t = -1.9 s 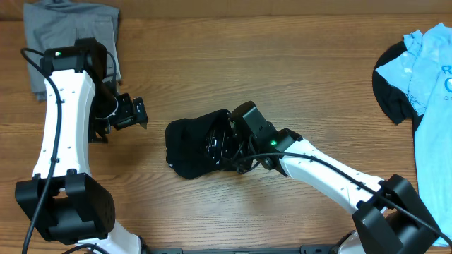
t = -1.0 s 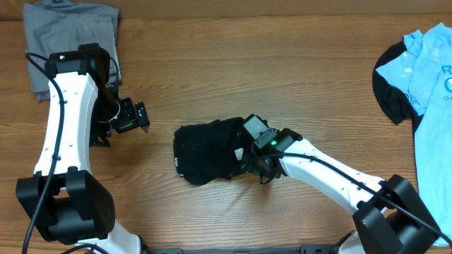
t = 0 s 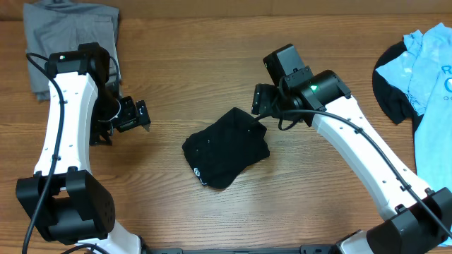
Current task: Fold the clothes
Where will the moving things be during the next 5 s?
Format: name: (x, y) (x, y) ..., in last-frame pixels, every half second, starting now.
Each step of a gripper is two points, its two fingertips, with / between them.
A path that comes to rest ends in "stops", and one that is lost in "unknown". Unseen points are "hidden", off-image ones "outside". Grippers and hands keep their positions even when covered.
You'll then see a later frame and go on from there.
black garment: (226, 148) (226, 149) (232, 148) (244, 146) (247, 146) (247, 146) (247, 146) (254, 147) (263, 147) stops
robot's left gripper: (113, 143)/(148, 129) (113, 143)/(148, 128) (113, 143)/(148, 128) (113, 142)/(148, 127) (168, 140)/(200, 131) (190, 151)/(220, 144) (189, 157)/(219, 149) (188, 156)/(218, 148) stops
robot's right gripper: (256, 104)/(282, 108) (230, 126)/(233, 126) (226, 148)/(227, 148) (238, 129)/(264, 131) (237, 126)/(267, 123) (240, 131)/(258, 130) (228, 141)/(246, 139) (249, 137)/(251, 137) (269, 144)/(303, 142) (286, 136)/(321, 141) (285, 147)/(313, 154)

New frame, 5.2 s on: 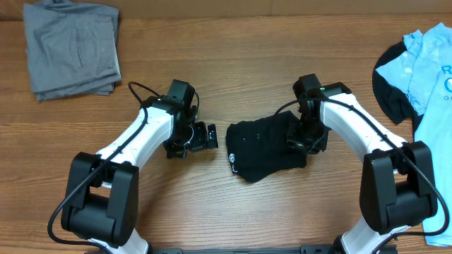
black garment: (266, 147) (270, 148) (273, 149) (276, 150) (280, 151) (285, 152) (285, 152) (285, 152) (284, 152) (260, 137) (201, 94)
robot's left gripper: (187, 154)/(217, 146) (187, 154)/(217, 146) (187, 154)/(217, 146) (187, 154)/(217, 146) (186, 155)/(217, 147) (207, 144)/(234, 138) (235, 140)/(261, 140) (240, 142)/(265, 141) (251, 147)/(274, 148) (246, 142)/(247, 142) (180, 75)/(181, 75)
robot's right gripper: (293, 150)/(303, 153) (308, 166)/(324, 169) (324, 148)/(332, 150) (276, 130)/(281, 131) (279, 143)/(285, 145) (283, 131)/(316, 138) (297, 122)/(334, 129) (308, 132)/(346, 138) stops

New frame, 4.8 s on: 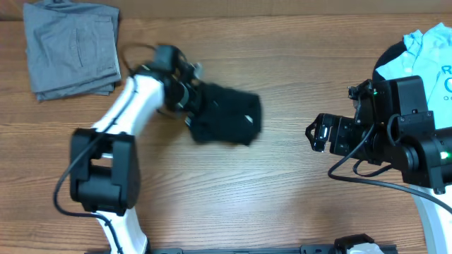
black garment: (225, 114) (166, 64) (123, 45) (103, 40) (84, 35) (70, 35) (66, 42) (63, 46) (61, 48) stops
robot's left gripper: (201, 102)/(202, 102) (151, 53)/(152, 54) (104, 33)/(106, 33) (71, 23)/(73, 23) (57, 29)/(58, 29) (24, 32)/(39, 31) (25, 50)/(56, 47) (37, 16)/(61, 13) (67, 46)/(94, 41) (69, 7)/(107, 4) (31, 1)/outside
robot's right gripper: (308, 134)/(347, 140) (307, 133)/(345, 139) (302, 133)/(340, 142) (303, 136)/(341, 146) stops

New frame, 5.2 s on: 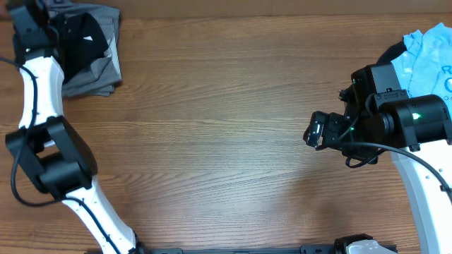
robot's left gripper: (29, 26)/(55, 19) (24, 58)/(53, 49) outside (29, 59)/(76, 44) (72, 160)/(126, 158) (104, 186)/(152, 188) (110, 185)/(153, 184) (114, 191)/(156, 188) stops
robot's right gripper: (306, 139)/(345, 150) (308, 139)/(347, 149) (308, 138)/(347, 148) (309, 125)/(346, 135) (331, 162)/(369, 166) (323, 158)/(358, 163) (327, 154)/(363, 160) (327, 154)/(363, 160) (328, 148)/(364, 153) (317, 137)/(349, 136) (326, 139)/(358, 139)

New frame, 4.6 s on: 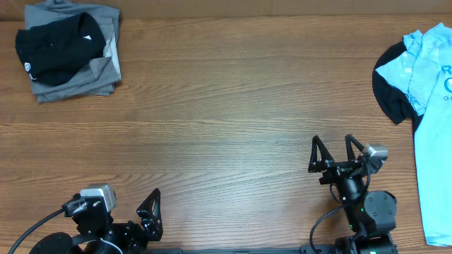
robot's left gripper: (114, 191)/(156, 189) (114, 191)/(156, 189) (114, 191)/(156, 189) (114, 191)/(156, 189) (113, 194)/(155, 190) (122, 166)/(163, 173) (115, 148)/(153, 147) (108, 145)/(146, 142) (112, 153)/(148, 147) stops
robot's right gripper: (316, 138)/(348, 137) (327, 140)/(361, 139) (324, 144)/(359, 143) stops

